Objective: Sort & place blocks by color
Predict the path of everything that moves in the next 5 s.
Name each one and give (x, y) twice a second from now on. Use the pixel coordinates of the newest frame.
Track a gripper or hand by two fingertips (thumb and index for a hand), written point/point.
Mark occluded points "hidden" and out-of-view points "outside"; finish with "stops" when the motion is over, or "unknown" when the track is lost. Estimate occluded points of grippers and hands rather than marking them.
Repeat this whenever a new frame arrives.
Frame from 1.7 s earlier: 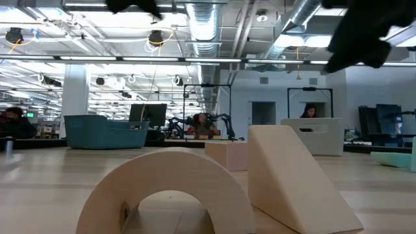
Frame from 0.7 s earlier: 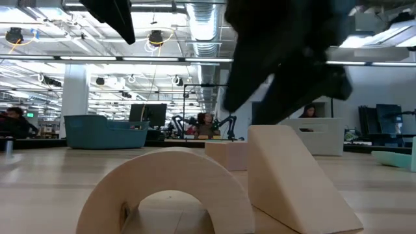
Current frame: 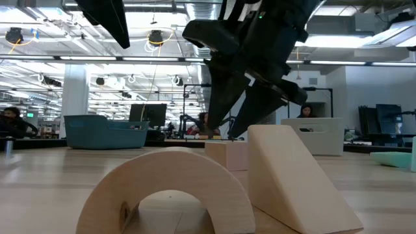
wooden rectangular block: (231, 155) (244, 153) (265, 102) (292, 37) (303, 13) (289, 15) (275, 19) (261, 23) (132, 42) hidden hidden
robot's left gripper: (128, 47)/(121, 37) (129, 47)/(123, 38) (132, 48)/(130, 39) (214, 2)/outside (267, 16)/outside (268, 31)/outside (268, 28)/outside (262, 30)/(266, 17) (136, 47)/(139, 39) outside outside
robot's right gripper: (209, 130)/(233, 139) (221, 164)/(245, 168) (245, 126)/(257, 130) (288, 40)/(291, 47) (284, 20)/(284, 20) (273, 18)/(274, 18) (257, 14)/(261, 15) (255, 14)/(260, 16) (262, 18)/(273, 23) (265, 17)/(276, 26) (267, 16)/(278, 27)

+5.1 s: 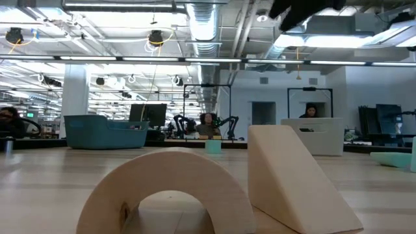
wooden triangular block: (294, 182) (294, 182) (294, 182) (265, 170) (276, 179) (276, 179) (278, 180) (273, 177) (234, 132) (181, 49) hidden
robot's left gripper: outside outside outside outside (2, 11)/outside (26, 18)/outside (48, 25)/outside (53, 27)/outside (53, 30)/(37, 2) (68, 14)/outside (137, 3)/outside
robot's right gripper: (268, 22)/(280, 34) (293, 42)/(299, 64) (332, 51)/(302, 91) (261, 104)/(241, 130) (271, 113)/(234, 130) (273, 133)/(224, 149) (272, 139)/(240, 149) (255, 141)/(253, 142) (231, 116)/(231, 116) (178, 11)/(178, 11) outside

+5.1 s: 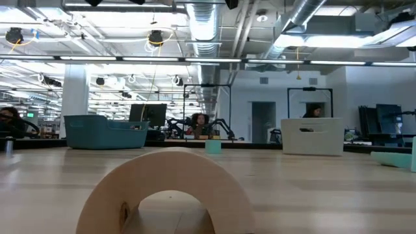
robot's left gripper: (144, 1)/outside outside (157, 8)/outside (84, 47)/(81, 40) outside outside outside outside outside outside outside
robot's right gripper: outside outside outside outside outside outside outside/(316, 7) (359, 56)/(360, 67) (331, 59)/(330, 71) (221, 53)/(226, 82) (139, 154)/(178, 160)

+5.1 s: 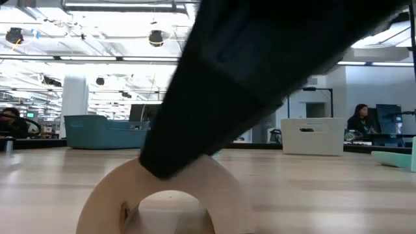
wooden arch block: (166, 194) (155, 179) (191, 105) (212, 71) (230, 48) (230, 34) (218, 26) (202, 26) (194, 30) (195, 32) (173, 44)
hand on the left: outside outside outside outside outside outside (258, 142)/(254, 146) (248, 142)/(243, 147) (232, 141)/(226, 147) (230, 142)/(224, 148) (235, 142)/(229, 149)
hand on the right: outside outside outside outside (342, 68)/(337, 72) (330, 59)/(324, 64) (310, 46)/(304, 51) (309, 35)/(304, 41) outside outside (292, 0)/(287, 3)
robot's left gripper: outside (18, 11)/outside (45, 25)/(14, 2) (109, 42)/(101, 33) (195, 24)/(195, 11) (206, 9)/outside (202, 21)/(205, 8) (200, 31)/(200, 12) (199, 33)/(199, 25) (200, 33)/(199, 26) (187, 43)/(187, 36)
robot's right gripper: (158, 171)/(186, 170) (171, 181)/(186, 180) (202, 115)/(208, 121) (228, 65)/(232, 77) (237, 40)/(237, 50) (240, 20)/(238, 31) (224, 24)/(223, 34) (204, 24)/(204, 35) (199, 26)/(199, 36) (200, 29)/(200, 39) (203, 36)/(203, 47)

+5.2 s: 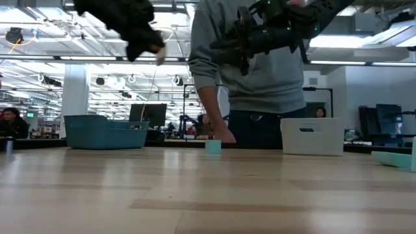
wooden arch block: (157, 52) (86, 53) (27, 72) hidden hidden hidden hidden hidden hidden hidden hidden
hand on the left: (235, 142)/(229, 149) (225, 142)/(218, 148) (181, 44)/(174, 47) (202, 60)/(197, 66) (260, 104)/(255, 113) (334, 109)/(329, 118) outside outside outside outside outside
robot's left gripper: (165, 52)/(165, 46) (98, 53)/(97, 45) (25, 77)/(22, 67) outside outside outside outside outside outside outside (53, 40)/(25, 15)
robot's right gripper: (210, 45)/(211, 58) (213, 50)/(214, 61) (213, 50)/(214, 61) (213, 51)/(214, 61) (213, 51)/(214, 61) (212, 51)/(212, 63) (211, 50)/(211, 62) (210, 49)/(210, 61) (209, 48)/(209, 61) (213, 61)/(215, 75) (203, 40)/(212, 58)

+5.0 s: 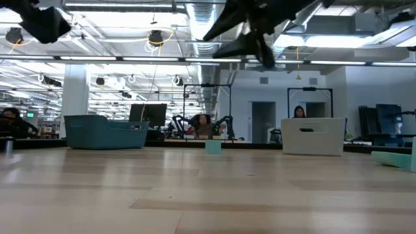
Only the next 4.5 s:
robot's left gripper: (53, 40)/(25, 15) (97, 34)/(75, 7) (168, 55)/(162, 34) (196, 85)/(197, 69) (219, 95)/(224, 83) (210, 102)/(216, 94) (203, 91)/(206, 84) (193, 92)/(194, 87) (210, 122)/(211, 119) (211, 146)/(213, 146)
robot's right gripper: (203, 40)/(212, 58) (249, 60)/(262, 76) (286, 50)/(294, 63) (296, 82)/(303, 92) (294, 106)/(297, 114) (288, 113)/(290, 118) (241, 117)/(243, 117) (218, 126)/(222, 126) (231, 116)/(234, 117) (235, 115)/(239, 117)

